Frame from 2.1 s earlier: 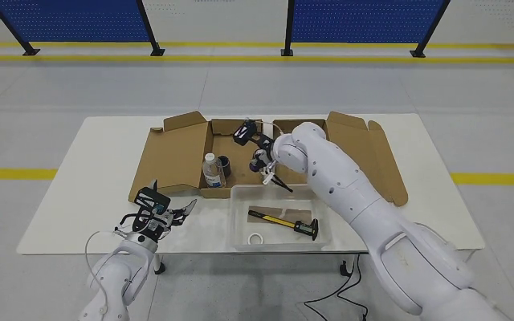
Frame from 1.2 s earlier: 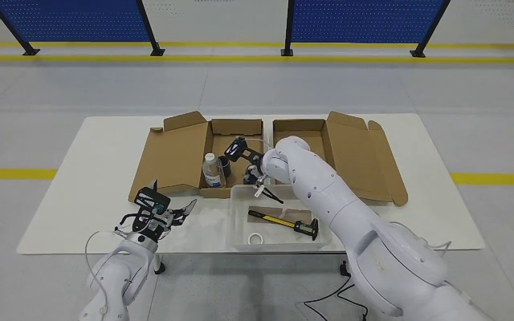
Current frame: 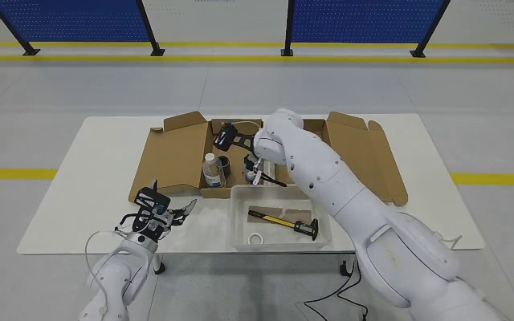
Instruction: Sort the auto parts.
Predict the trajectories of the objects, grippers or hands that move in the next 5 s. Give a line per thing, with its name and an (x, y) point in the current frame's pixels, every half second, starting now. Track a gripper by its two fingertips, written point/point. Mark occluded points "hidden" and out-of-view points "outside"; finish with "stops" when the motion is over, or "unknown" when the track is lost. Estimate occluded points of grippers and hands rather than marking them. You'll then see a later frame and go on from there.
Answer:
black and yellow caliper: (287, 224) (287, 224) (287, 224) (287, 224) (287, 224) (285, 223) (280, 218) (275, 208) (275, 189) (284, 161) (305, 148)
right gripper: (244, 173)/(259, 156) (265, 215)/(279, 197) (282, 228)/(298, 213) (289, 231)/(304, 218) (292, 230)/(300, 222) (292, 230)/(299, 222) (289, 226)/(295, 219) (284, 217)/(290, 210) (283, 200)/(289, 194) (287, 175)/(293, 171) (303, 162)/(310, 160)

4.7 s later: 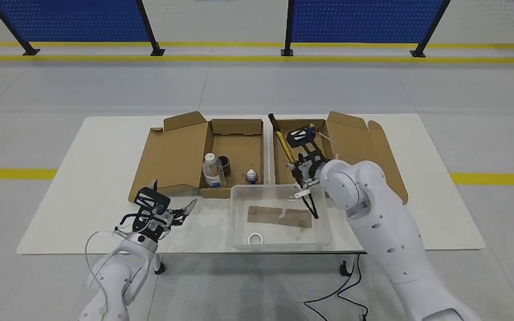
black and yellow caliper: (287, 150) (316, 147) (321, 154) (315, 159) (308, 165) stops
right gripper: (288, 165)/(295, 161) (312, 160)/(320, 159) (318, 166)/(326, 165) (305, 167)/(322, 162) (292, 167)/(318, 158) (268, 213)/(291, 197) (258, 233)/(277, 220) (255, 239)/(270, 226) (254, 240)/(265, 231) (255, 239)/(262, 234) (258, 231)/(263, 227)

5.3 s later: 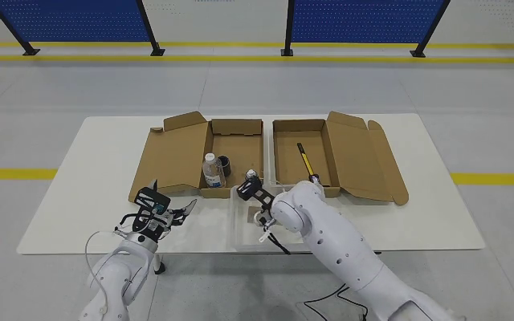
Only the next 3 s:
white ring: (261, 218) (271, 200) (275, 183) hidden hidden (302, 176) (302, 174)
right gripper: (260, 219)/(265, 216) (272, 200)/(277, 196) (276, 182)/(280, 179) (292, 170)/(297, 167) (311, 165)/(316, 162) (304, 173)/(310, 170) (289, 158)/(311, 156)

